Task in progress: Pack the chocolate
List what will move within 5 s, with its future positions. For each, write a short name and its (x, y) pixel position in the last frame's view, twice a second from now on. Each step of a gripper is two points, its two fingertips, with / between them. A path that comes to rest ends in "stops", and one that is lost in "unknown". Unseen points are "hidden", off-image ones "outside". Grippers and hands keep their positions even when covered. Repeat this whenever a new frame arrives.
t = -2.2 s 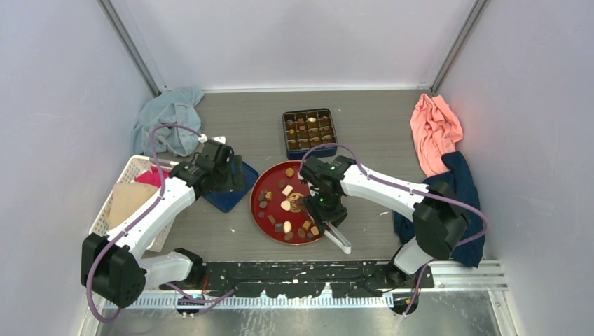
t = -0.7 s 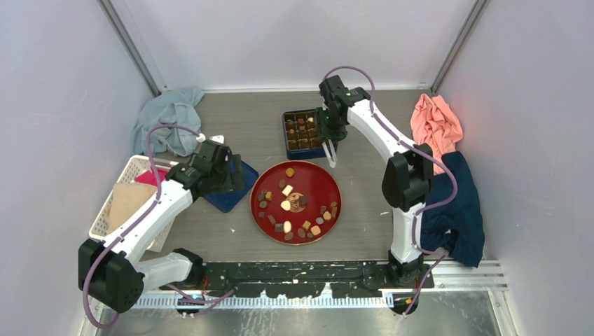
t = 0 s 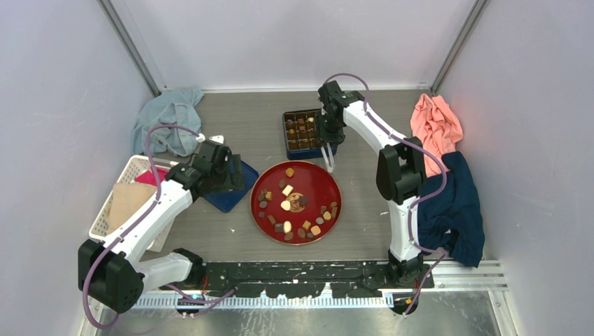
metal tongs: (325, 146) (324, 147) (322, 146) (322, 145) (322, 145) (323, 143) (337, 165) (348, 207) (349, 218) (350, 221) (345, 228)
robot's right gripper: (319, 147)/(329, 147) (318, 148)/(327, 148) (315, 148)/(324, 147) (316, 147)/(326, 146) (316, 147)/(326, 146) (317, 145)/(326, 145) (334, 162)/(342, 161) (344, 210)/(351, 208) (345, 222)/(352, 220) (348, 226)/(355, 225) (345, 232)/(351, 230)

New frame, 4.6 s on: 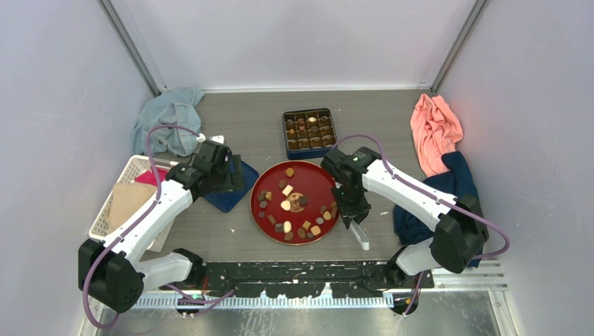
metal tongs: (350, 222) (343, 229) (343, 220) (345, 223) (346, 226) (332, 230) (334, 225) (333, 227) (333, 229) (335, 231) (335, 215)
tan round chocolate: (327, 215) (325, 215) (322, 215) (322, 215) (321, 216) (308, 220) stops
dark round chocolate: (319, 220) (319, 220) (317, 222) (317, 222) (316, 222) (308, 227) stops
robot's right gripper: (348, 227)/(355, 225) (342, 233)/(349, 231) (339, 222)/(346, 220) (350, 228)/(357, 225) (347, 231)/(354, 228) (330, 233)/(336, 230) (331, 228)/(337, 225) (328, 232)/(338, 227) (328, 235)/(338, 229) (332, 239)/(342, 234) (329, 218)/(338, 214)

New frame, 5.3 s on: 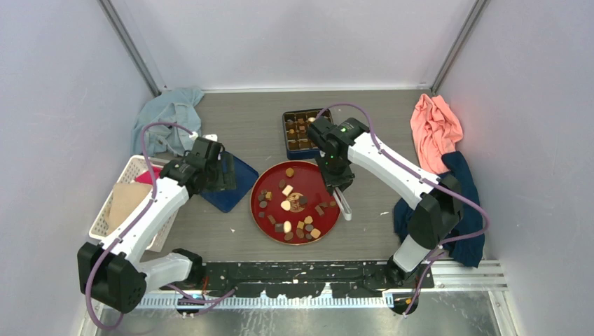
metal tongs: (336, 191) (337, 223) (337, 225) (337, 228) (337, 230) (337, 228) (336, 229) (335, 230) (332, 213) (330, 190) (331, 160)
robot's left gripper: (206, 187)/(232, 184) (206, 188)/(232, 184) (207, 190)/(233, 186) (208, 191)/(233, 186) (209, 190)/(234, 186) (210, 190)/(234, 186) (210, 190)/(234, 186) (210, 191)/(235, 186) (211, 192)/(235, 188) (219, 187)/(243, 182) (227, 179)/(251, 174)
robot's right gripper: (331, 194)/(339, 192) (334, 227)/(341, 224) (333, 228)/(342, 224) (330, 233)/(340, 228) (332, 234)/(342, 229) (333, 234)/(343, 229) (331, 233)/(341, 228) (333, 237)/(341, 233) (331, 227)/(339, 223) (327, 187)/(336, 185) (329, 160)/(338, 160)

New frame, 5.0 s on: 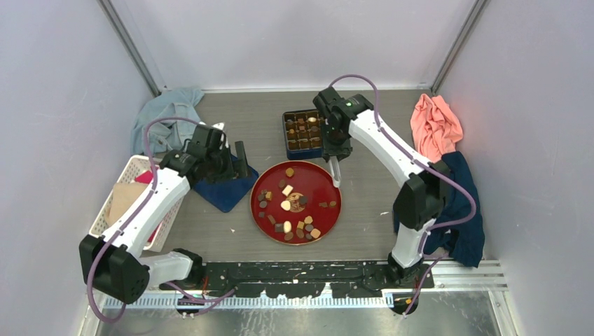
metal tongs: (331, 158) (329, 147) (334, 140) (333, 139) (331, 139) (330, 137) (330, 134) (336, 154) (330, 189) (321, 212) (328, 224)
robot's left gripper: (227, 178)/(251, 173) (223, 171)/(247, 169) (224, 173)/(248, 173) (223, 172)/(247, 172) (219, 173)/(244, 173) (217, 173)/(242, 173) (217, 173)/(242, 173) (217, 169)/(242, 169) (218, 173)/(244, 172) (212, 183)/(238, 182) (211, 187)/(237, 186)
robot's right gripper: (328, 160)/(337, 160) (323, 150)/(331, 150) (329, 145)/(337, 146) (328, 143)/(335, 144) (326, 142)/(333, 143) (326, 142)/(334, 143) (326, 138)/(332, 139) (333, 145)/(339, 146) (331, 191)/(337, 191) (318, 215)/(324, 214) (324, 226)/(333, 223)

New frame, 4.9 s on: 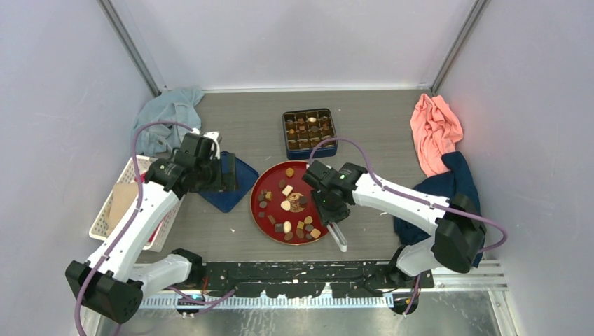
metal tongs: (329, 224) (325, 227) (321, 229) (317, 229) (313, 227) (313, 221) (320, 190) (311, 168) (304, 164) stops
robot's right gripper: (325, 225)/(333, 222) (321, 229)/(331, 224) (316, 230)/(327, 225) (312, 229)/(323, 224) (307, 226)/(316, 221) (309, 223)/(318, 218) (317, 192)/(327, 188) (305, 165)/(314, 162) (301, 165)/(310, 163) (295, 162)/(305, 160) (295, 162)/(304, 160)

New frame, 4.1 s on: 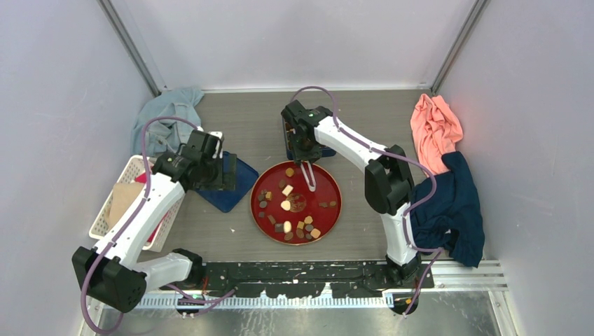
metal tongs: (303, 164) (302, 163) (301, 161) (300, 160) (303, 157) (312, 152) (327, 168) (340, 206) (344, 223) (342, 221) (340, 219)
robot's right gripper: (300, 165)/(309, 163) (295, 161)/(304, 159) (295, 162)/(304, 160) (294, 161)/(304, 159) (294, 161)/(304, 159) (299, 146)/(307, 145) (325, 169)/(333, 168) (338, 221)/(346, 220) (338, 227)/(348, 226) (334, 225)/(345, 224) (336, 222)/(347, 221)

